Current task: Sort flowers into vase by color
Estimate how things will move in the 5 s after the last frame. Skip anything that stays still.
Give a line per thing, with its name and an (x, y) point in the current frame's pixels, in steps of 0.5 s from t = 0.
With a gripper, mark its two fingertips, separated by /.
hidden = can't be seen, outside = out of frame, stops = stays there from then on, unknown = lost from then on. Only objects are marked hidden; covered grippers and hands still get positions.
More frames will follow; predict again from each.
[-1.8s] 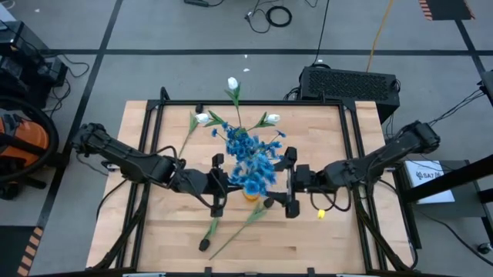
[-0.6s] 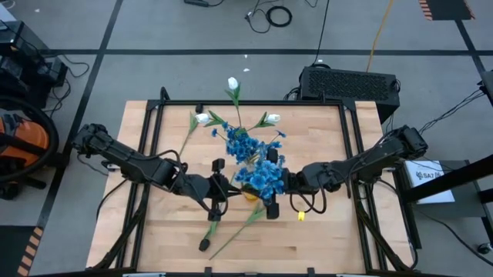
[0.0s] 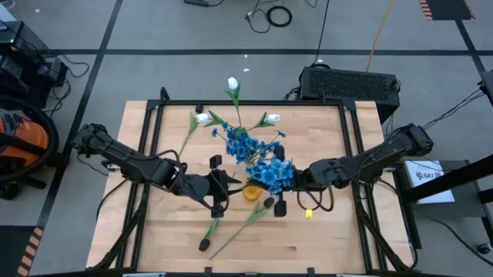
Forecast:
blue flower bouquet: (267, 176) (328, 145) (321, 128) (310, 126) (296, 128) (290, 130) (289, 132) (291, 135) (286, 139) (280, 140) (274, 141)
robot's left gripper: (241, 182)/(241, 189) (221, 179)/(222, 191) (215, 177)/(217, 188) (213, 178)/(215, 189) (214, 174)/(216, 185) stops
robot's right gripper: (247, 181)/(247, 180) (297, 151)/(297, 150) (302, 131)/(302, 131) (292, 128)/(292, 128) (277, 132)/(277, 131) (270, 136)/(271, 136) (271, 137)/(271, 137) (272, 142)/(272, 141) (265, 145)/(265, 145) (262, 146)/(262, 146) (258, 148)/(258, 147)

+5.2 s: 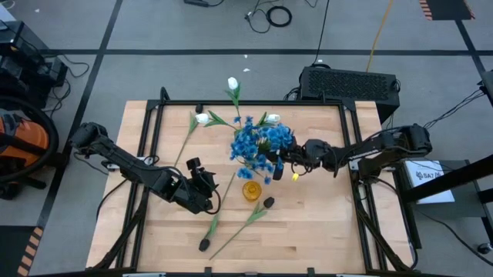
black tulip: (190, 133) (190, 133) (190, 133) (190, 133) (190, 133) (190, 133) (190, 133) (190, 133) (191, 133) (192, 133) (183, 113)
robot's left gripper: (216, 173)/(218, 184) (215, 173)/(218, 184) (214, 171)/(217, 181) (198, 166)/(203, 174) (187, 146)/(193, 154) (179, 134)/(187, 139) (181, 133)/(188, 138) (186, 134)/(192, 138) (188, 137)/(190, 138) (190, 137)/(190, 137) (185, 128)/(185, 128)
robot's right gripper: (256, 149)/(257, 146) (259, 156)/(262, 146) (276, 159)/(279, 146) (294, 157)/(297, 144) (294, 155)/(297, 143) (293, 147)/(296, 137) stops

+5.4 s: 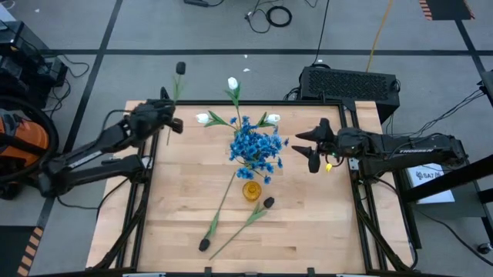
black tulip: (176, 98) (163, 101) (163, 126) (178, 148) (197, 161) (206, 165) (211, 166) (218, 168) (215, 162) stops
robot's left gripper: (175, 108)/(175, 108) (169, 116)/(169, 116) (167, 139)/(167, 139) (189, 157)/(189, 157) (209, 171)/(209, 171) (220, 174)/(220, 174) (227, 179)/(227, 179) (230, 179)/(230, 180) (222, 167)/(221, 175) (234, 166)/(231, 181) (234, 165)/(231, 181)
robot's right gripper: (292, 147)/(295, 137) (290, 148)/(291, 137) (298, 150)/(297, 137) (263, 164)/(263, 149) (233, 177)/(233, 161) (233, 181)/(233, 164) (233, 181)/(233, 165) (233, 179)/(233, 176) stops

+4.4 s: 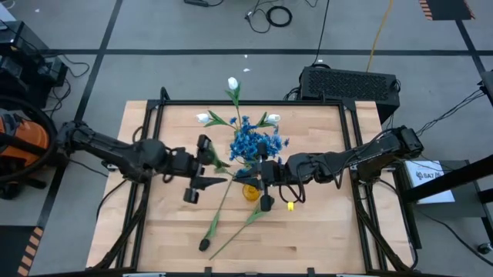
black tulip: (218, 161) (218, 160) (217, 160) (213, 175) (213, 182) (217, 178) (225, 177) (229, 178) (232, 176) (233, 174) (235, 172)
robot's left gripper: (229, 166)/(226, 179) (234, 164)/(232, 181) (232, 168)/(230, 177) (224, 180)/(223, 181) (222, 193)/(222, 194) (230, 186)/(230, 187) (237, 180)/(237, 181) (241, 180)/(241, 183) (235, 175)/(237, 187) (223, 189)/(223, 201) (219, 219)/(210, 228)
robot's right gripper: (234, 178)/(233, 178) (234, 178)/(234, 178) (234, 177)/(234, 176) (244, 187)/(243, 181) (269, 202)/(266, 189) (284, 190)/(283, 178) stops

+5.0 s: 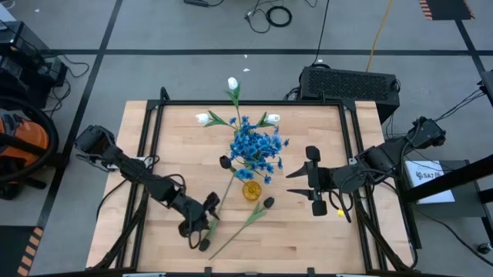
black tulip: (216, 217) (217, 217) (217, 218) (218, 218) (218, 221) (215, 214) (225, 205) (233, 198) (233, 194) (244, 193) (265, 190)
robot's left gripper: (219, 219)/(210, 228) (221, 216)/(212, 219) (220, 215)/(214, 215) (221, 214)/(220, 214) (223, 216)/(222, 216) (220, 208)/(220, 209) (229, 202)/(229, 203) (240, 195)/(240, 196) (241, 193)/(241, 194) (238, 185)/(239, 201) (223, 189)/(226, 206)
robot's right gripper: (287, 190)/(286, 178) (289, 190)/(288, 178) (290, 190)/(289, 178) (290, 190)/(289, 178) (284, 192)/(283, 180) (265, 199)/(264, 186) (240, 193)/(240, 181) (240, 199)/(239, 187) (239, 192)/(239, 192) (245, 199)/(245, 199) (267, 198)/(267, 198)

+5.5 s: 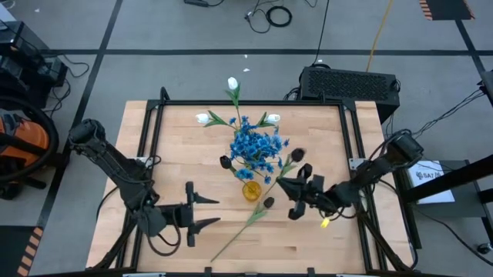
black tulip: (283, 172) (273, 172) (270, 166) (269, 170) (271, 176) stops
robot's left gripper: (220, 203)/(220, 219) (217, 210)/(216, 226) (215, 212)/(213, 228) (215, 211)/(213, 227) (215, 212)/(214, 227) (226, 209)/(226, 222) (235, 215)/(234, 229) (235, 216)/(234, 229) (235, 217)/(235, 231) (240, 219)/(240, 232) (242, 223)/(242, 234)
robot's right gripper: (277, 179)/(277, 179) (268, 177)/(268, 177) (265, 169)/(265, 169) (263, 171)/(263, 171) (264, 174)/(268, 169) (281, 178)/(291, 167) (282, 177)/(294, 165) (291, 188)/(303, 173) (289, 192)/(298, 180) (268, 229)/(269, 217) (271, 229)/(273, 216)

